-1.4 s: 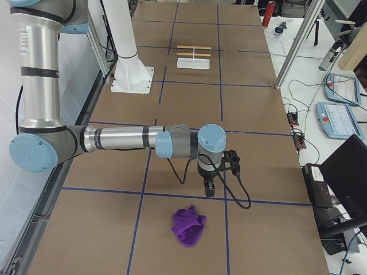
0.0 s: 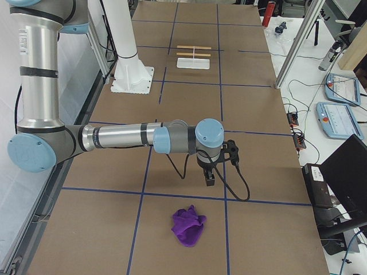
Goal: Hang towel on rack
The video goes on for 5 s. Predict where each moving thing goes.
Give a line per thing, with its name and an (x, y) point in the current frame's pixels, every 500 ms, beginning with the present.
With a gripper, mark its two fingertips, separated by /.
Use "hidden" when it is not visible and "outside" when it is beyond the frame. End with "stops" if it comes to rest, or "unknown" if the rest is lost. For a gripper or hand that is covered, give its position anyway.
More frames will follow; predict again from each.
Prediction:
purple towel: (188, 226) (188, 226) (188, 226) (189, 226) (189, 226) (190, 227) (206, 218) (221, 189) (232, 148) (226, 125) (220, 102)
robot's left gripper: outside outside outside outside outside outside outside outside outside/(226, 3) (225, 18)/(224, 20) (215, 33)/(217, 34)
robot's right gripper: (204, 161)/(208, 181) (200, 168)/(208, 186) (192, 198)/(204, 215) (185, 216)/(195, 230) (180, 222)/(188, 233) (189, 224)/(190, 226) (205, 207)/(205, 208) (224, 172)/(225, 172) (232, 138)/(233, 138) (228, 112)/(229, 113) (220, 89)/(221, 89)

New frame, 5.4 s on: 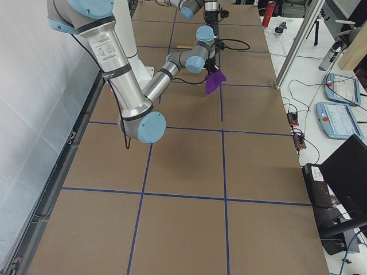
purple towel: (214, 81) (209, 73) (205, 64) (205, 63) (206, 62) (207, 61) (207, 61) (207, 62) (207, 62) (206, 64) (206, 66)
robot's left gripper: (209, 41)/(214, 42) (207, 50)/(214, 52) (207, 53)/(213, 55) (205, 55)/(211, 57) (205, 57)/(209, 59) (205, 58)/(208, 59) (205, 57)/(208, 58) (205, 57)/(207, 58) (206, 58)/(206, 58) (206, 57)/(206, 57) (205, 54)/(205, 54)
robot's right gripper: (210, 74)/(210, 74) (202, 64)/(202, 64) (200, 58)/(200, 58) (198, 55)/(199, 55) (200, 55)/(200, 55) (202, 55)/(203, 55) (203, 55)/(203, 55) (203, 55)/(204, 55) (204, 55)/(204, 55) (202, 55)/(205, 56) (199, 55)/(210, 60)

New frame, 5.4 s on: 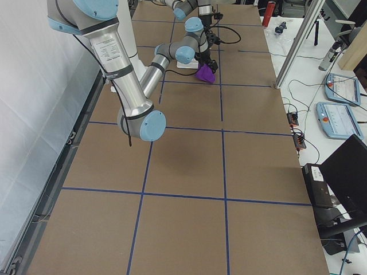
purple towel: (205, 68) (204, 60) stops
robot's left gripper: (207, 45)/(207, 45) (206, 41)/(206, 41) (205, 39)/(205, 39) (205, 39)/(205, 39) (205, 38)/(205, 40) (209, 27)/(207, 34) (214, 7)/(211, 13) (208, 1)/(207, 7) outside/(204, 0) stops
robot's right gripper: (204, 69)/(214, 76) (212, 89)/(222, 98) (215, 101)/(226, 110) (217, 105)/(228, 115) (221, 115)/(233, 126) (224, 137)/(236, 151) (210, 171)/(217, 190) (202, 180)/(207, 200) stops

